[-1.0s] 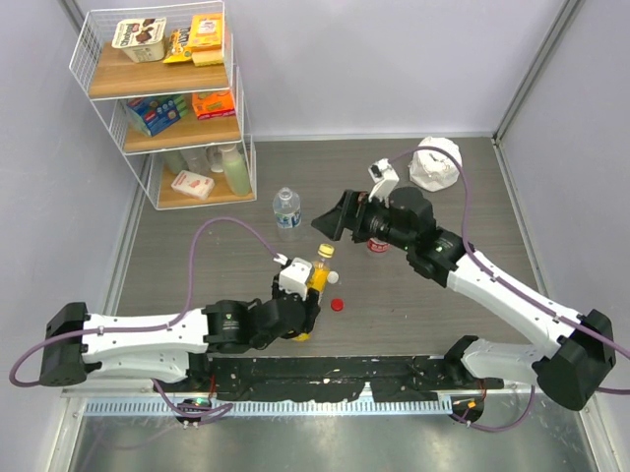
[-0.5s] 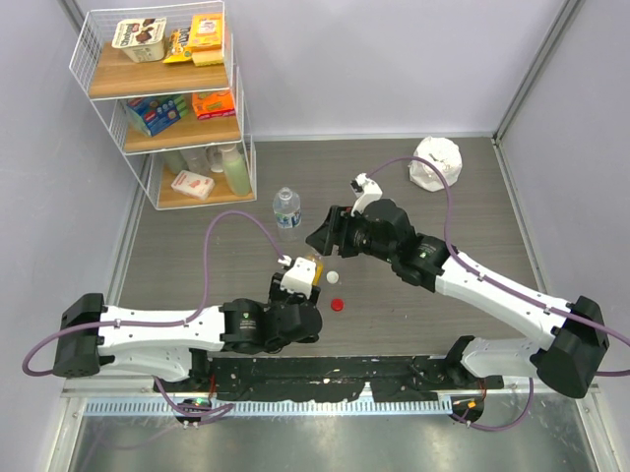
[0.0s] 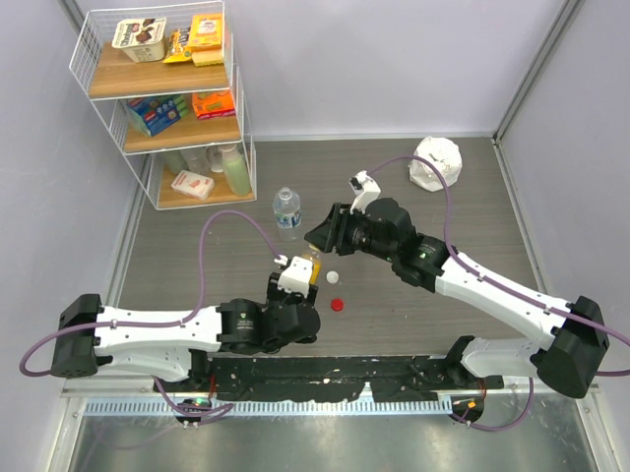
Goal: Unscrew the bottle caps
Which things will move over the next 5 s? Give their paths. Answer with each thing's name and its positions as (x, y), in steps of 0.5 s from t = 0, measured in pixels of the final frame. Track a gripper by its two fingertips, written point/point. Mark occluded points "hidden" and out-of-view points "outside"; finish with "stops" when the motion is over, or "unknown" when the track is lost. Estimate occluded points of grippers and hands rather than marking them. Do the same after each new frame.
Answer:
yellow juice bottle: (305, 289) (305, 289) (307, 293) (315, 305) (317, 309) (320, 317) (313, 313) (299, 301) (299, 303) (302, 299) (305, 295)
yellow bottle cap: (314, 245) (314, 245) (317, 247) (327, 256) (330, 258) (379, 281) hidden (515, 214) (510, 178) stops
robot's left gripper: (289, 292)/(309, 299) (288, 292)/(308, 298) (296, 295)/(314, 303) (311, 310)/(326, 321) (318, 312)/(331, 325) (318, 322)/(331, 335) (308, 314)/(322, 326) (295, 304)/(311, 314) (295, 306)/(311, 315) (289, 302)/(317, 318) (287, 301)/(317, 318)
robot's right gripper: (307, 236)/(320, 235) (306, 237)/(315, 236) (308, 238)/(316, 235) (319, 249)/(321, 244) (323, 250)/(322, 245) (324, 227)/(334, 219) (325, 224)/(339, 220) (319, 239)/(329, 231) (302, 264)/(308, 255) (303, 260)/(307, 255) (307, 259)/(312, 254)

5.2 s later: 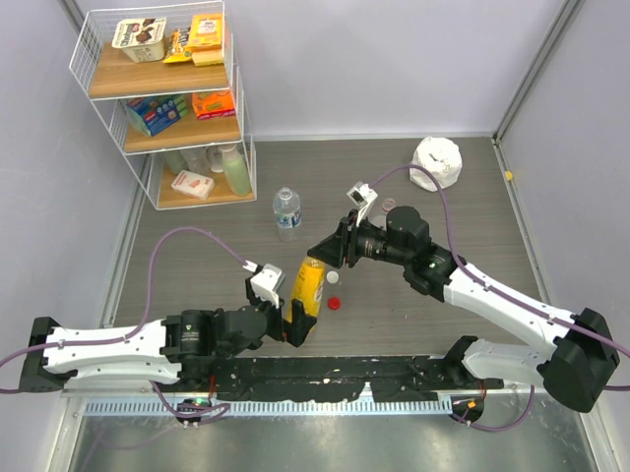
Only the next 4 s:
yellow juice bottle: (306, 293) (319, 258) (327, 235) (330, 228) (326, 236) (327, 242) stops
robot's left gripper: (285, 301)/(316, 317) (277, 301)/(309, 314) (277, 302)/(309, 316) (278, 303)/(310, 317) (287, 305)/(321, 321) (286, 302)/(319, 318) (273, 299)/(308, 309) (267, 300)/(302, 307) (257, 293)/(292, 296)
robot's right gripper: (309, 252)/(315, 247) (320, 223)/(330, 217) (328, 205)/(340, 198) (325, 205)/(337, 199) (317, 210)/(328, 204) (320, 216)/(332, 211) (312, 226)/(340, 214) (312, 218)/(345, 205) (330, 202)/(364, 192)

